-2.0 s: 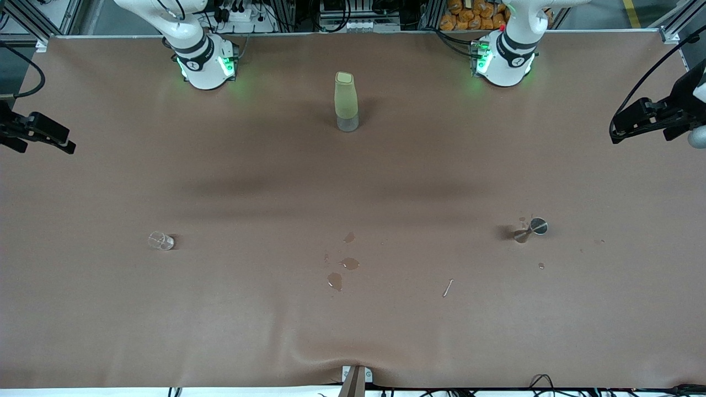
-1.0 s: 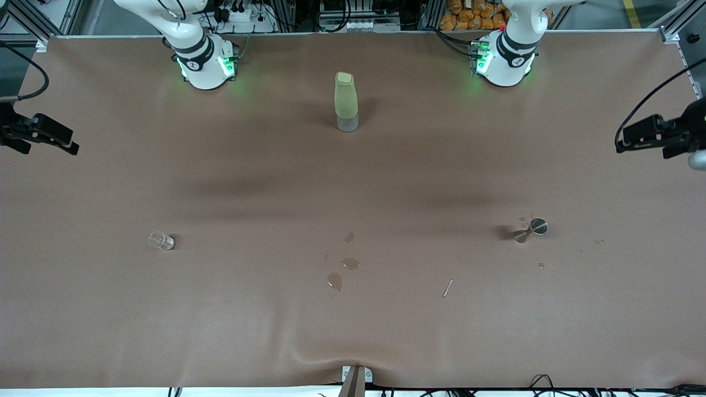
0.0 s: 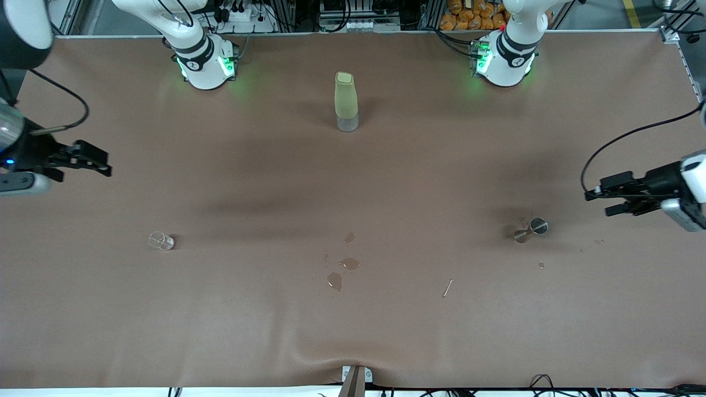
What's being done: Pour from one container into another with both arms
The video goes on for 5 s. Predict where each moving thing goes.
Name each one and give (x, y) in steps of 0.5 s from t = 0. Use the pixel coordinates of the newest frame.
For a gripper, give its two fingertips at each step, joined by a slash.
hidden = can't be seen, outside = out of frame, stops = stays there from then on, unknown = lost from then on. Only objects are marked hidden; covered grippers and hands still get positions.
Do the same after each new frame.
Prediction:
metal jigger: (531, 230) (531, 230) (531, 230) (531, 230) (531, 230) (531, 231) (530, 233) (530, 234) (500, 243) (438, 259) (387, 268)
robot's left gripper: (587, 199)/(606, 212) (562, 199)/(573, 219) (546, 214)/(555, 233) (534, 220)/(541, 240) (526, 222)/(532, 240) (526, 228)/(531, 243) (523, 230)/(527, 243) (523, 234)/(525, 241) (496, 241)/(497, 248) (427, 259)/(429, 266) (379, 269)/(382, 276)
robot's right gripper: (64, 178)/(108, 173) (15, 193)/(53, 180) (22, 220)/(49, 200) (45, 234)/(69, 211) (92, 231)/(110, 207) (104, 237)/(123, 212) (121, 241)/(139, 216) (133, 246)/(151, 222) (144, 249)/(163, 225) (150, 257)/(169, 233) (158, 263)/(178, 240)

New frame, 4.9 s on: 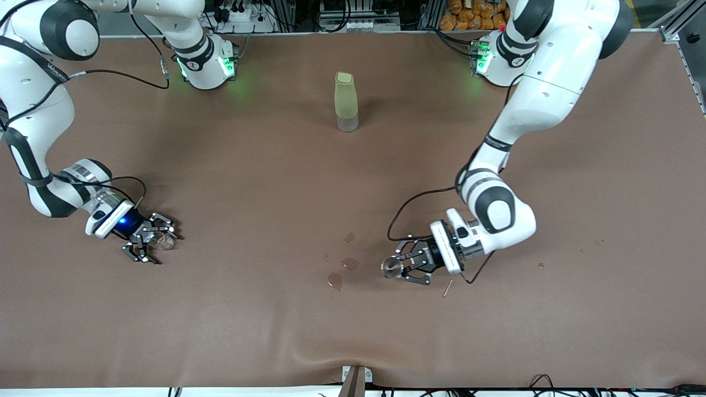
small clear glass: (161, 240) (162, 241) (162, 243) (163, 256) (163, 271) (163, 286) (225, 289) (290, 275) (299, 263) (300, 249) (304, 236)
metal jigger: (390, 268) (357, 266) (336, 262) (327, 259) (319, 257) (311, 255) stops
robot's left gripper: (382, 268)/(385, 275) (353, 269)/(356, 276) (328, 261)/(332, 268) (319, 261)/(323, 268) (311, 263)/(315, 270) stops
robot's right gripper: (158, 263)/(178, 240) (165, 266)/(183, 244) (175, 260)/(179, 256) (174, 262)/(176, 259) (160, 273)/(163, 270) (175, 299)/(177, 294) (254, 301)/(256, 297) (321, 282)/(323, 277) (329, 268)/(330, 263) (332, 252)/(333, 247) (335, 234)/(336, 230)

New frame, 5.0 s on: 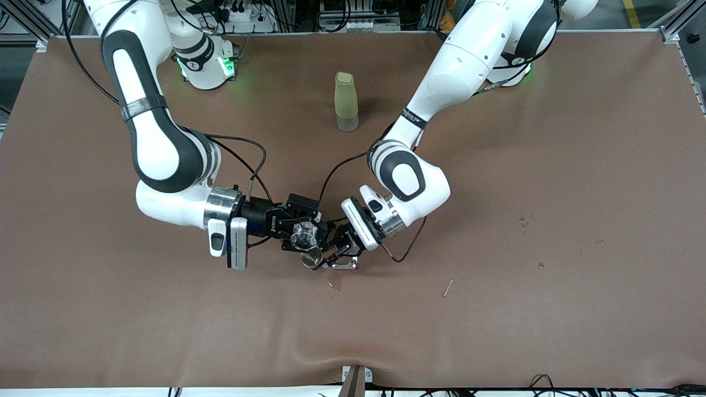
small clear glass: (304, 235) (307, 232) (309, 232) (308, 232) (307, 233) (307, 234) (306, 234) (306, 235) (305, 239) (295, 246) (259, 261)
metal jigger: (312, 258) (313, 258) (313, 258) (313, 258) (313, 258) (313, 258) (313, 258) (313, 258) (316, 261) (331, 267) (382, 283)
robot's left gripper: (309, 261)/(312, 268) (309, 261)/(313, 268) (309, 261)/(313, 268) (309, 261)/(313, 268) (309, 261)/(313, 268) (309, 261)/(313, 268) (309, 261)/(313, 268) (309, 261)/(313, 268) (309, 262)/(313, 269) (320, 271)/(324, 278) (365, 301)/(369, 308)
robot's right gripper: (335, 233)/(336, 229) (338, 226)/(339, 223) (338, 226)/(339, 223) (338, 226)/(338, 224) (337, 226)/(337, 225) (337, 226)/(337, 225) (337, 226)/(337, 225) (337, 227)/(337, 227) (337, 234)/(337, 235) (332, 238)/(332, 237) (296, 254)/(297, 252)

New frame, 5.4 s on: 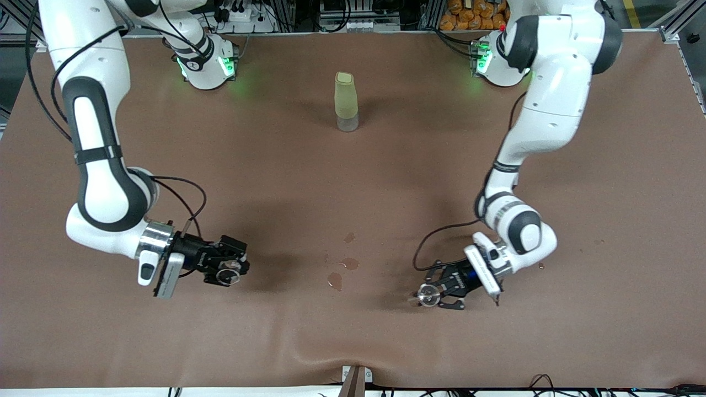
small clear glass: (228, 273) (195, 277) (161, 280) (154, 281) (149, 282) (144, 282) stops
metal jigger: (426, 296) (473, 265) (519, 235) (526, 229) (529, 225) (532, 221) stops
robot's left gripper: (416, 296)/(419, 304) (484, 260)/(485, 267) (512, 232)/(513, 239) (521, 226)/(521, 232) (522, 223)/(522, 230) (526, 219)/(526, 227) (530, 208)/(530, 231) (574, 202)/(573, 231) (605, 198)/(608, 226) (609, 194)/(628, 221) (559, 197)/(596, 213)
robot's right gripper: (252, 273)/(254, 270) (211, 284)/(212, 280) (178, 289)/(180, 285) (166, 291)/(168, 287) (152, 299)/(163, 285) (144, 303)/(164, 278) (138, 299)/(157, 274) (129, 291)/(143, 266) (129, 289)/(141, 267) (123, 275)/(141, 255) (92, 235)/(120, 217)

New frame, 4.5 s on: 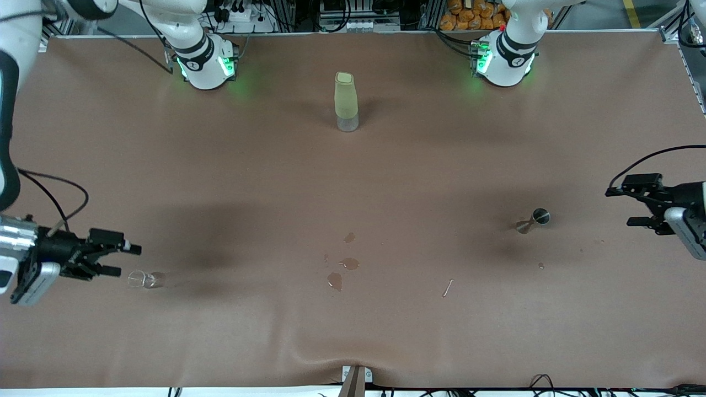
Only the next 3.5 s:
robot's left gripper: (606, 194)/(626, 221) (553, 197)/(590, 211) (523, 197)/(563, 197) (573, 190)/(612, 193) (577, 163)/(621, 159) (592, 144)/(637, 137) (587, 142)/(632, 135) unknown
robot's right gripper: (121, 271)/(141, 251) (88, 231)/(117, 214) (55, 172)/(93, 168) (39, 154)/(81, 153) stops

